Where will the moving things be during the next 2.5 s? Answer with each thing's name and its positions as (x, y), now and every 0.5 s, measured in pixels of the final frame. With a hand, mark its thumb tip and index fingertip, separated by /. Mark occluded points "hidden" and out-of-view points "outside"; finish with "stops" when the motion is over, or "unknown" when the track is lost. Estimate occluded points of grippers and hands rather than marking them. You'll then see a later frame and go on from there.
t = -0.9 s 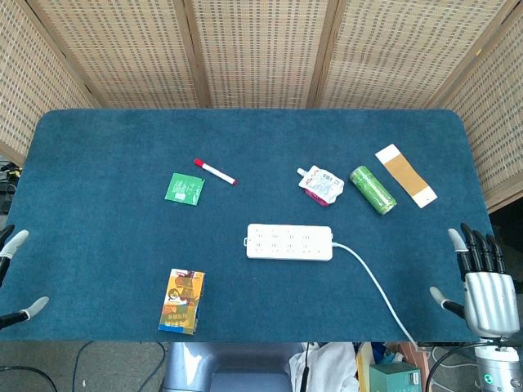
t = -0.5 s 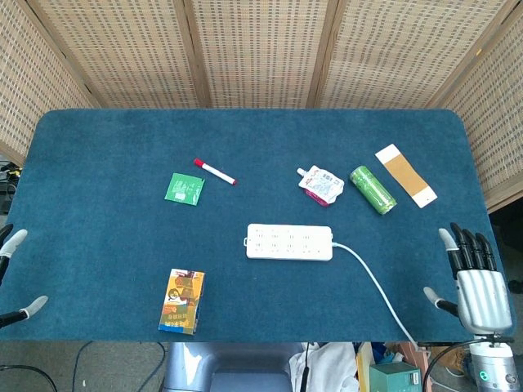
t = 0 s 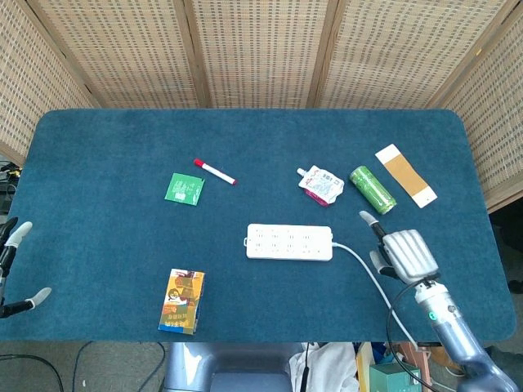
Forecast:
right robot hand: (372, 252)/(361, 213) (348, 251)/(336, 232) (332, 251)/(319, 240) (330, 251)/(318, 241) (329, 252)/(317, 242) (345, 236)/(332, 220)

